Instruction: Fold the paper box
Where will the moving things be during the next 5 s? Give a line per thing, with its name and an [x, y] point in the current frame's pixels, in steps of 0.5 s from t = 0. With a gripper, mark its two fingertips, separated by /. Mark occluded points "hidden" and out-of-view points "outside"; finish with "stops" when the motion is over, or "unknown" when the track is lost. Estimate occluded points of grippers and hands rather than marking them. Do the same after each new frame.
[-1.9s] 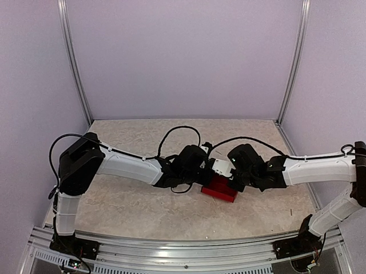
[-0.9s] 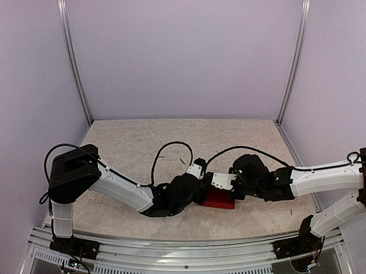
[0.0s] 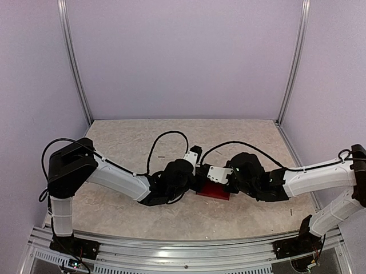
red paper box: [214, 187] [217, 189] [219, 191] [221, 193] [220, 195] [221, 194] [221, 194] [221, 194] [219, 198] [215, 187] [221, 174]
robot's left gripper: [202, 170]/[205, 171] [206, 177]/[208, 178] [208, 180]/[210, 181] [209, 185]/[213, 187] [207, 187]/[209, 189] [207, 186]/[210, 188] [209, 186]/[211, 188] [209, 187]/[213, 191] [205, 190]/[210, 194] [200, 185]/[212, 199] [178, 169]/[190, 179]
robot's right gripper: [219, 170]/[219, 170] [222, 177]/[222, 177] [225, 180]/[225, 179] [227, 183]/[227, 183] [225, 184]/[225, 184] [225, 182]/[225, 182] [226, 183]/[227, 182] [227, 182]/[228, 181] [225, 182]/[225, 181] [221, 171]/[221, 171] [229, 161]/[229, 160]

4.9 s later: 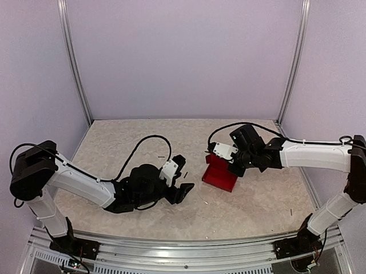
red paper box: [221, 173] [224, 176] [224, 174] [225, 173] [227, 171] [229, 173] [231, 177] [231, 179] [231, 182] [229, 185] [228, 186]
robot's left gripper: [181, 174]/[193, 185] [194, 148]/[200, 156] [206, 157]/[210, 164] [213, 161]/[215, 164] [217, 162]/[218, 163] [220, 163]/[221, 164] [222, 167]/[222, 168] [222, 169]/[223, 169] [223, 178]/[224, 179] [221, 195]/[222, 195] [210, 202]/[212, 203]
robot's right gripper: [228, 161]/[228, 160] [232, 165]/[232, 165] [232, 164]/[232, 164] [233, 163]/[233, 162] [235, 161]/[235, 161] [236, 163]/[236, 162] [236, 166]/[236, 166] [236, 166]/[237, 166] [236, 170]/[236, 169] [233, 177]/[233, 176] [233, 182]/[233, 181]

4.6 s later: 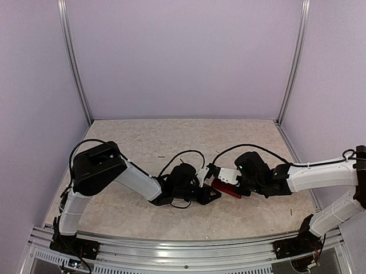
red paper box: [228, 186] [228, 185] [228, 185] [228, 184] [229, 185] [230, 186] [228, 187] [226, 189] [225, 189] [225, 185] [226, 178]
robot's left gripper: [219, 195]/[220, 196] [206, 199]/[209, 201] [208, 168]/[215, 170] [214, 181]/[220, 181] [215, 183]/[218, 183] [215, 184]/[218, 184] [210, 182]/[215, 182] [204, 165]/[210, 166] [204, 179]/[212, 181] [204, 184]/[212, 187] [199, 177]/[208, 182]
robot's right gripper: [233, 177]/[233, 177] [232, 185]/[232, 183] [231, 196]/[232, 188] [230, 197]/[231, 188] [231, 199]/[232, 189] [232, 200]/[233, 187] [241, 178]/[244, 164] [236, 175]/[239, 167] [233, 179]/[235, 176] [228, 180]/[228, 179] [228, 181]/[228, 180]

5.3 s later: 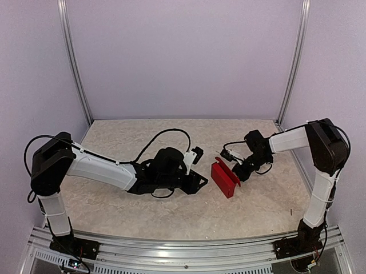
red paper box: [225, 178] [225, 178] [225, 178] [225, 178] [223, 180] [220, 184] [218, 189] [217, 194] [214, 196] [209, 202] [207, 205]
robot's left gripper: [198, 176]/[207, 182] [205, 180]/[212, 183] [203, 159]/[212, 164] [199, 174]/[208, 179] [195, 177]/[204, 182] [188, 180]/[197, 188] [194, 185]/[201, 196] [202, 192]/[205, 204] [200, 197]/[201, 202] [201, 195]/[202, 201] [207, 195]/[208, 201]
robot's right gripper: [228, 180]/[229, 180] [241, 180]/[243, 178] [251, 176]/[253, 167] [231, 172]/[234, 164] [229, 172]/[230, 171] [228, 174]/[228, 173] [226, 180]/[226, 180] [225, 184]/[225, 183] [224, 184]/[224, 181] [242, 178]/[242, 172] [236, 185]/[235, 179]

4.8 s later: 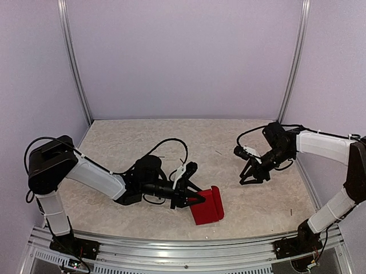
red paper box: [206, 206] [208, 204] [211, 200] stops
robot's left gripper: [204, 195]/[204, 200] [209, 194]/[210, 201] [213, 191]/[215, 198] stops
robot's right gripper: [241, 183]/[241, 177] [226, 165]/[226, 161] [223, 178]/[223, 175] [225, 183]/[224, 180] [226, 187]/[224, 184] [225, 188]/[224, 187] [225, 188]/[224, 186] [233, 179]/[232, 173] [231, 180]/[232, 177] [228, 181]/[228, 176] [229, 184]/[228, 181]

